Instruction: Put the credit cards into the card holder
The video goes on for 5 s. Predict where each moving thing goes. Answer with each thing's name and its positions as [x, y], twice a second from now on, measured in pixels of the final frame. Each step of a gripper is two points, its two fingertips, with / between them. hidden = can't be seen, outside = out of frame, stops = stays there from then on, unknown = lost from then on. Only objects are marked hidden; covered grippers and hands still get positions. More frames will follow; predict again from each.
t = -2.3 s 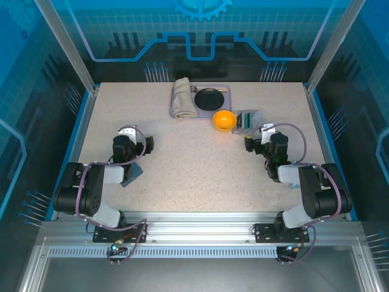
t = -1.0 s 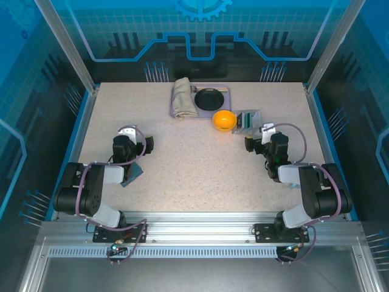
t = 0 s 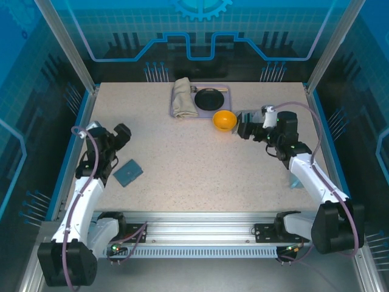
teal card holder wallet: [128, 173] [128, 173] hidden [129, 174] [135, 173] [151, 173] [170, 175] [181, 176] [183, 179] stops
robot's left gripper: [107, 143]/[123, 129] [124, 176]/[138, 159] [139, 183]/[151, 166] [131, 167]/[143, 150] [127, 176]/[141, 161] [173, 177]/[186, 160] [161, 163]/[172, 146] [170, 163]/[183, 151] [174, 175]/[186, 166] [171, 183]/[183, 174] [169, 175]/[179, 169]
robot's right gripper: [239, 125]/[256, 125] [209, 149]/[224, 146] [202, 153]/[218, 151] [199, 154]/[215, 152] [197, 156]/[213, 154] [200, 157]/[216, 156] [204, 166]/[213, 167] [192, 176]/[200, 177] [187, 172]/[194, 173] [192, 171]/[198, 172] [194, 176]/[198, 177]

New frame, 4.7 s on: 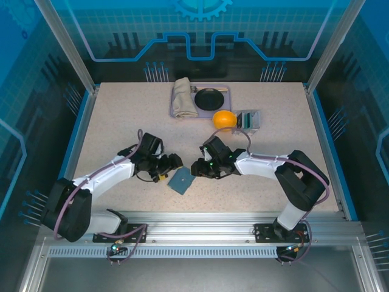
teal card holder wallet: [182, 181] [182, 181] [185, 182] [188, 181] [189, 181] [190, 181] [192, 178] [192, 178] [191, 177] [192, 177] [196, 177]
robot's left gripper: [167, 175]/[181, 167] [170, 179]/[178, 174] [176, 186]/[182, 182] [179, 182]/[182, 179] [177, 182]/[183, 178] [180, 182]/[184, 179] [184, 178]/[184, 178] stops
robot's right gripper: [193, 173]/[198, 174] [194, 177]/[197, 178] [192, 174]/[195, 175] [194, 175]/[197, 176] [194, 176]/[198, 176] [194, 175]/[198, 176] [195, 173]/[200, 174] [189, 174]/[196, 173] [191, 175]/[197, 174] [206, 171]/[214, 170] [200, 174]/[206, 174]

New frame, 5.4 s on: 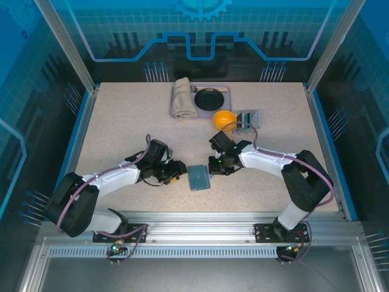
clear plastic card box: [247, 122] [247, 122] [247, 122] [247, 122] [247, 125] [247, 128] [240, 137] [229, 146] [223, 148] stops
black credit card: [239, 121] [239, 121] [239, 121] [239, 122] [239, 125] [239, 128] [233, 137] [223, 148] [218, 152] stops
robot's left gripper: [179, 178]/[186, 173] [190, 176]/[200, 173] [187, 173]/[200, 170] [189, 162]/[201, 159] [187, 163]/[199, 160] [185, 164]/[198, 160] [185, 164]/[198, 160] [186, 164]/[199, 160] [191, 161]/[202, 157] [196, 156]/[205, 149] [202, 155]/[209, 147]
robot's right gripper: [212, 171]/[212, 171] [216, 174]/[217, 175] [228, 152]/[240, 156] [250, 120]/[263, 126] [251, 100]/[265, 105] [244, 112]/[258, 115] [243, 126]/[255, 129] [225, 131]/[235, 133] [223, 129]/[233, 130] [217, 143]/[225, 139] [216, 152]/[222, 146]

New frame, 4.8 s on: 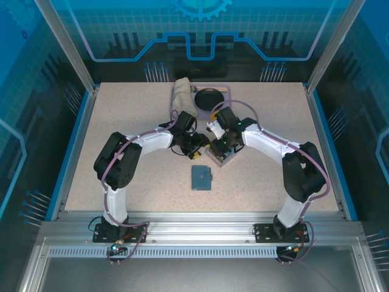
robot's left gripper: [200, 154]/[208, 147] [203, 154]/[210, 147] [203, 153]/[209, 148] [205, 150]/[209, 146] [208, 145]/[212, 143] [203, 146]/[210, 142] [179, 152]/[189, 145] stops
robot's right gripper: [215, 150]/[222, 145] [216, 151]/[222, 145] [215, 149]/[221, 142] [219, 147]/[223, 142] [228, 134]/[237, 131] [221, 141]/[229, 138] [215, 146]/[222, 143] [217, 149]/[224, 144] [219, 145]/[226, 140] stops

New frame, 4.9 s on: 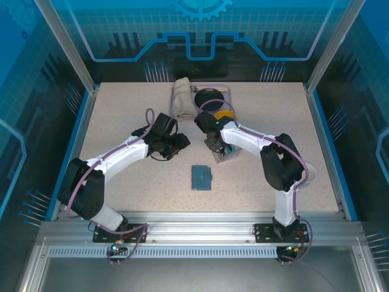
clear plastic card box: [226, 147] [226, 147] [226, 146] [227, 146] [230, 145] [232, 143] [232, 143] [232, 143] [232, 143] stops
black credit card: [219, 148] [219, 148] [219, 148] [220, 147] [223, 146] [225, 144] [222, 138] [216, 129] [212, 130] [210, 145] [207, 160]
robot's left gripper: [177, 152]/[187, 145] [177, 153]/[187, 146] [177, 153]/[187, 146] [177, 153]/[187, 146] [178, 154]/[187, 146] [178, 154]/[188, 146] [187, 150]/[196, 142] [204, 134]/[208, 126] [210, 126]/[210, 125] [211, 127]/[211, 126] [182, 157]/[189, 151]
robot's right gripper: [219, 144]/[223, 142] [218, 147]/[224, 143] [221, 145]/[226, 141] [222, 143]/[226, 140] [224, 142]/[225, 142] [224, 141]/[224, 141] [226, 129]/[226, 129] [220, 126]/[220, 126] [219, 123]/[220, 124] [218, 126]/[219, 126] [209, 152]/[209, 152]

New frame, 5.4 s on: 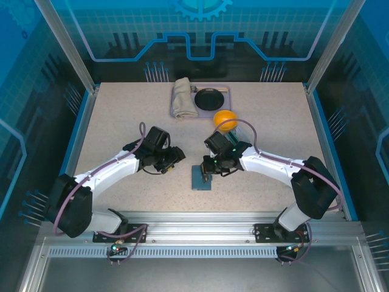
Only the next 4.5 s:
robot's left gripper: [173, 166]/[183, 159] [180, 171]/[189, 165] [189, 175]/[196, 171] [190, 176]/[197, 173] [190, 177]/[198, 173] [187, 174]/[199, 168] [185, 176]/[194, 171] [186, 178]/[190, 176] [187, 178]/[191, 176] [189, 173]/[199, 168]
robot's right gripper: [206, 169]/[206, 169] [215, 172]/[215, 172] [214, 171]/[214, 171] [213, 170]/[213, 170] [211, 171]/[211, 171] [205, 166]/[205, 166] [209, 168]/[209, 168] [210, 169]/[210, 169] [208, 169]/[208, 169] [207, 166]/[207, 166]

